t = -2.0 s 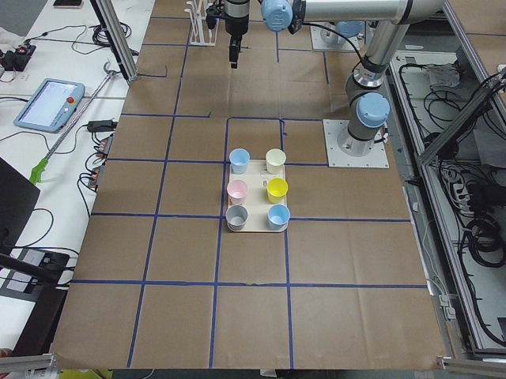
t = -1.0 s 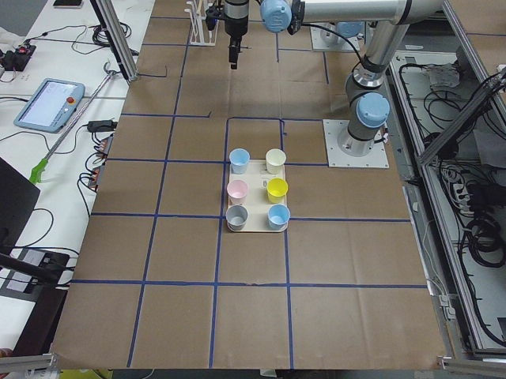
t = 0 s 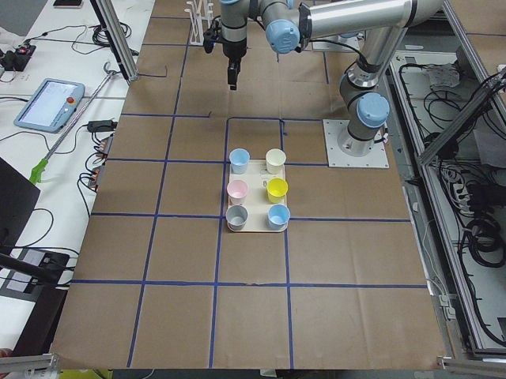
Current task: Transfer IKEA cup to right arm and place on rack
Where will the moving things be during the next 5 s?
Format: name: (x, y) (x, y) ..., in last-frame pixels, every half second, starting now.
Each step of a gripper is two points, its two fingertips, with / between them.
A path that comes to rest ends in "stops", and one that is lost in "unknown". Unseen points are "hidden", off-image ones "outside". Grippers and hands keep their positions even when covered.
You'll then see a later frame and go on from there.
light blue cup: (240, 161) (240, 161) (240, 161) (240, 161) (240, 161) (240, 161) (241, 162) (240, 160) (233, 150) (227, 139) (220, 125)
robot's left gripper: (234, 92)/(238, 75) (239, 128)/(241, 110) (241, 142)/(243, 123) (239, 152)/(241, 134) (240, 158)/(241, 140) (241, 159)/(243, 142) (242, 157)/(243, 148) (243, 154)/(243, 154) (234, 143)/(234, 142) (228, 128)/(228, 127) (223, 118)/(223, 117)

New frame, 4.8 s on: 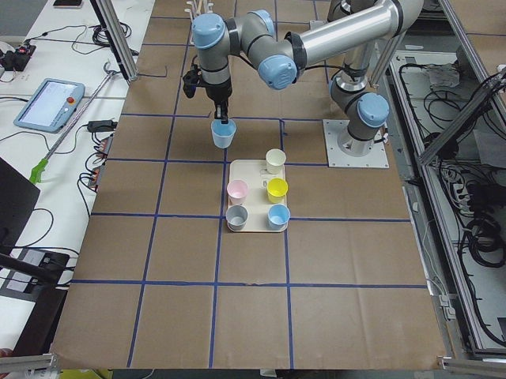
light blue cup: (223, 133) (216, 115) (209, 96) (203, 77) (199, 60) (196, 42) (204, 34) (214, 29) (215, 25) (216, 22) (217, 21)
robot's left gripper: (225, 123)/(225, 122) (221, 113)/(222, 113) (216, 98)/(216, 98) (206, 66)/(207, 66) (200, 45)/(201, 44) (203, 36)/(203, 36) (212, 31)/(212, 30) (224, 25)/(224, 25) (226, 19)/(226, 19) stops
robot's right gripper: outside outside outside outside outside (218, 3)/(226, 11) outside/(228, 13) outside/(234, 14) (222, 4)/(233, 22) (219, 8)/(231, 24) (217, 4)/(228, 21)

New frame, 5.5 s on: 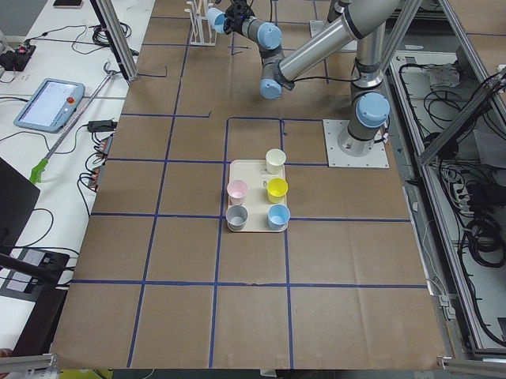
robot's left gripper: (226, 16)/(227, 16) (226, 16)/(226, 16) (226, 16)/(226, 16) (226, 16)/(226, 16) (226, 16)/(226, 16) (226, 16)/(226, 16) (225, 16)/(226, 15) (219, 18)/(227, 9) (219, 22)/(233, 6) (225, 34)/(236, 15) (217, 57)/(220, 35)
robot's right gripper: (217, 5)/(228, 22) (214, 10)/(225, 26) (212, 13)/(224, 29) (211, 14)/(222, 30) (210, 14)/(221, 30) (210, 16)/(220, 30) (210, 17)/(219, 29) (211, 16)/(219, 28) (210, 15)/(218, 27) (204, 9)/(212, 21) outside/(199, 5)

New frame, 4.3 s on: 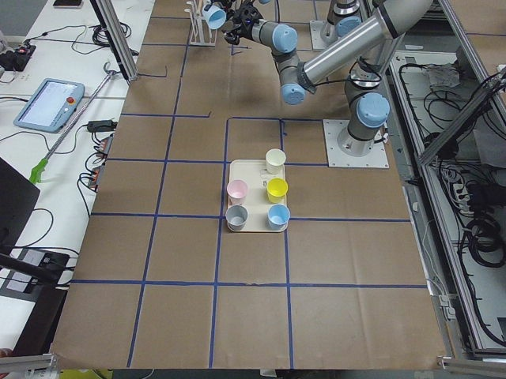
light blue cup: (213, 16) hidden hidden hidden hidden (182, 1) (184, 2) (186, 4) (188, 13) stops
robot's left gripper: (224, 31)/(236, 13) (220, 48)/(227, 26) (218, 67)/(216, 47) (231, 68)/(230, 51) (236, 66)/(236, 49) (242, 77)/(242, 61) (257, 114)/(258, 95) (277, 137)/(276, 117) (283, 140)/(279, 120) (282, 150)/(278, 131) (281, 158)/(277, 141)
robot's right gripper: (207, 12)/(215, 25) outside/(204, 10) outside outside outside outside outside (182, 4)/outside (183, 5)/outside (183, 4)/outside outside

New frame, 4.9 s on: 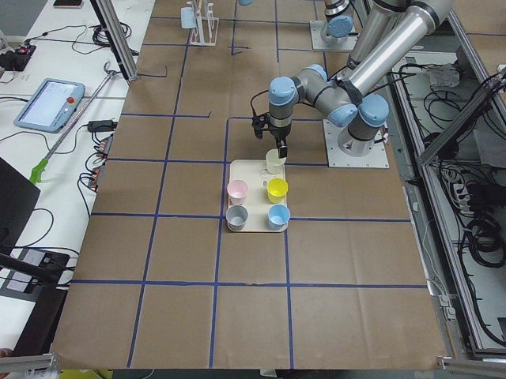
cream cup: (275, 161) (275, 162) (276, 163) (275, 162) (261, 149) (247, 135) (219, 108) (192, 81) (187, 66) (189, 55) (196, 42)
robot's left gripper: (281, 157)/(277, 139) (276, 160)/(274, 143) (276, 160)/(273, 144) (276, 156)/(275, 154) (269, 151)/(269, 151) (248, 126)/(248, 126) (214, 98)/(214, 98) (194, 74)/(194, 73) (190, 59)/(191, 58) (194, 54)/(194, 53) (208, 38)/(208, 38)

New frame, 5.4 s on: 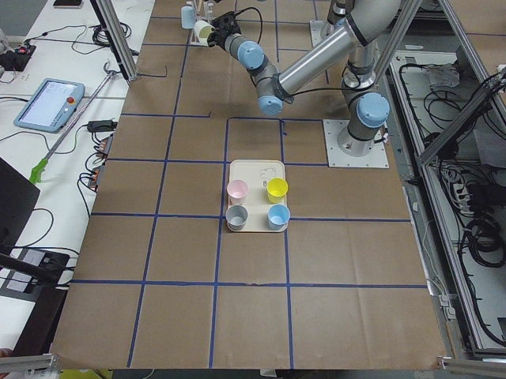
cream cup: (204, 32) (205, 30) (206, 27) (206, 25) stops
robot's left gripper: (214, 30)/(214, 30) (215, 25)/(215, 25) (214, 23)/(215, 22) (216, 22)/(216, 22) (216, 22)/(217, 22) stops
robot's right gripper: outside/(204, 0) outside/(209, 7) outside/(214, 15) (208, 2)/(217, 20) (208, 7)/(218, 25) (206, 13)/(216, 31) (204, 12)/(215, 30) (200, 13)/(210, 31) (198, 15)/(209, 33) stops

